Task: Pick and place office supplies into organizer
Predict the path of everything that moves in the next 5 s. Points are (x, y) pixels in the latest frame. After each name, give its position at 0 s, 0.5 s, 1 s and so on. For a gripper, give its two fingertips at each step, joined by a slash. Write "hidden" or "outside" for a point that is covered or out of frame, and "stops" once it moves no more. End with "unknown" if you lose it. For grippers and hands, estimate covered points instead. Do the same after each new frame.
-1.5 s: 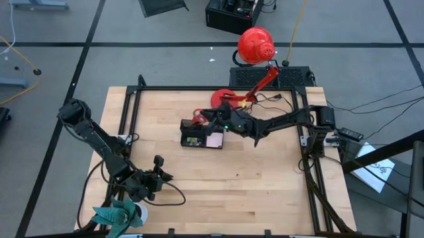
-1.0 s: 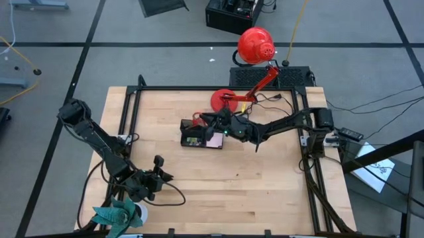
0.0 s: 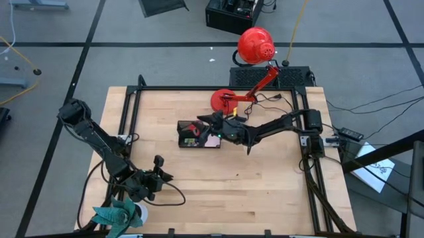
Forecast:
robot's left gripper: (173, 177)/(173, 179) (173, 178)/(173, 180) (177, 172)/(177, 174) (168, 152)/(168, 154) (156, 147)/(156, 147) (158, 142)/(158, 142) (160, 140)/(160, 140) (165, 138)/(165, 138) stops
robot's right gripper: (193, 121)/(197, 117) (195, 119)/(200, 111) (213, 132)/(214, 127) (231, 135)/(231, 135) (247, 134)/(247, 134) (254, 135)/(254, 135) (253, 126)/(253, 126) (254, 125)/(254, 125) (262, 127)/(262, 127) (262, 130)/(262, 130) (262, 131)/(262, 131)

